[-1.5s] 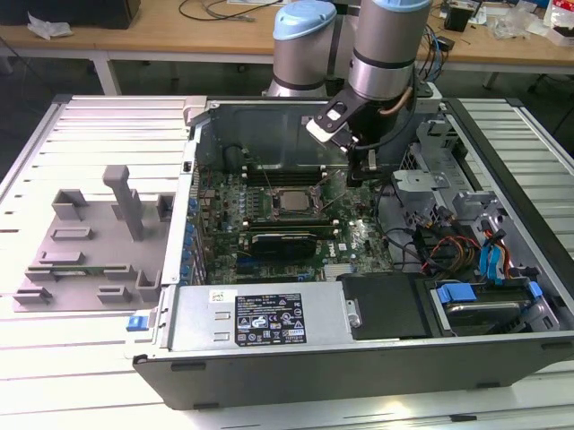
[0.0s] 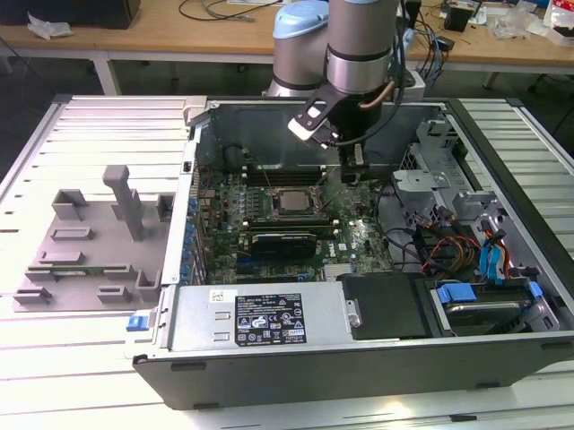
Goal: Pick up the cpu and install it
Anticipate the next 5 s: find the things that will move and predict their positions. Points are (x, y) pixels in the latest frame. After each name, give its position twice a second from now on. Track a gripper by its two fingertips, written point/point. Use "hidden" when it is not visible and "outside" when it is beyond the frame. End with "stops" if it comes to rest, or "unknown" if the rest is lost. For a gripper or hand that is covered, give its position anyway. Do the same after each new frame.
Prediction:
metal CPU socket load plate: (329, 189) (325, 188) (321, 187) (314, 190) (307, 194) (300, 198) (295, 201) stops
gripper: (347, 181)/(347, 181) (343, 181)/(343, 180) (339, 180)/(339, 180) (330, 180)/(330, 179) (322, 180)/(322, 179) (321, 180)/(321, 179) (315, 180)/(315, 180) (311, 181)/(311, 180) (301, 183)/(300, 183) (291, 187)/(291, 187) (287, 191)/(287, 191)

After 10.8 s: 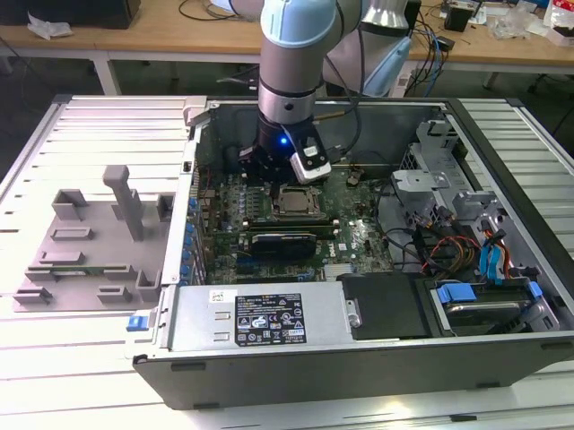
gripper: (275, 195)/(274, 195) (277, 196)/(276, 196) (277, 197)/(276, 197) (277, 197)/(277, 197) (278, 195)/(277, 195) (278, 194)/(277, 194) (281, 195)/(281, 195) (286, 193)/(286, 193) (296, 194)/(296, 194) stops

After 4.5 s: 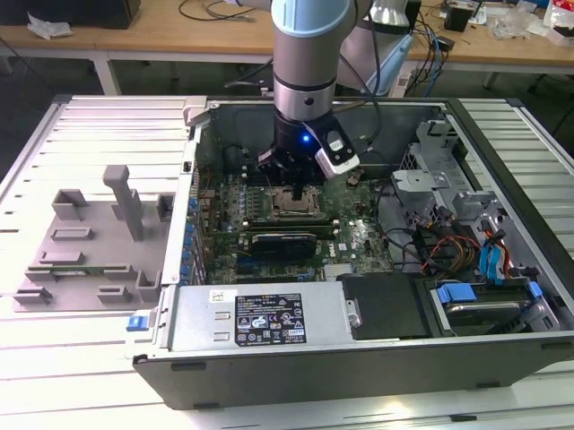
gripper: (297, 198)/(296, 198) (297, 197)/(296, 197) (297, 197)/(296, 197) (297, 197)/(296, 197) (297, 196)/(296, 196) (297, 193)/(297, 193) (291, 193)/(290, 193) (278, 193)/(277, 193) (270, 192)/(269, 193) (269, 183)/(269, 183) (266, 179)/(266, 179)

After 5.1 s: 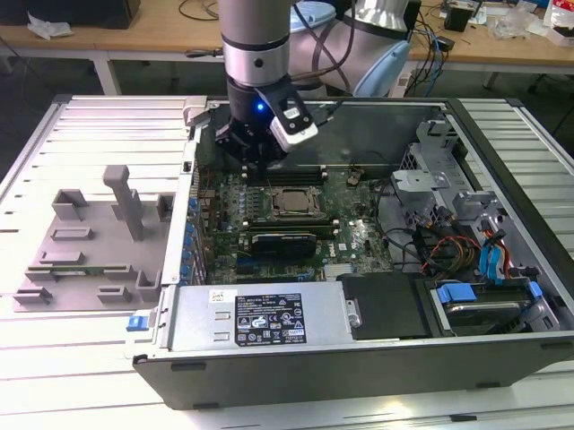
thin metal socket lever: (266, 178) (266, 178) (266, 178) (266, 178) (268, 178) (272, 177) (283, 177) (284, 177) stops
gripper: (264, 179)/(264, 179) (257, 175)/(257, 175) (254, 165)/(254, 165) (252, 162)/(252, 162) (253, 166)/(252, 166) (263, 166)/(263, 166) (281, 167)/(280, 167) (282, 170)/(282, 170) (289, 174)/(288, 174) (292, 175)/(292, 175) (294, 177)/(293, 177)

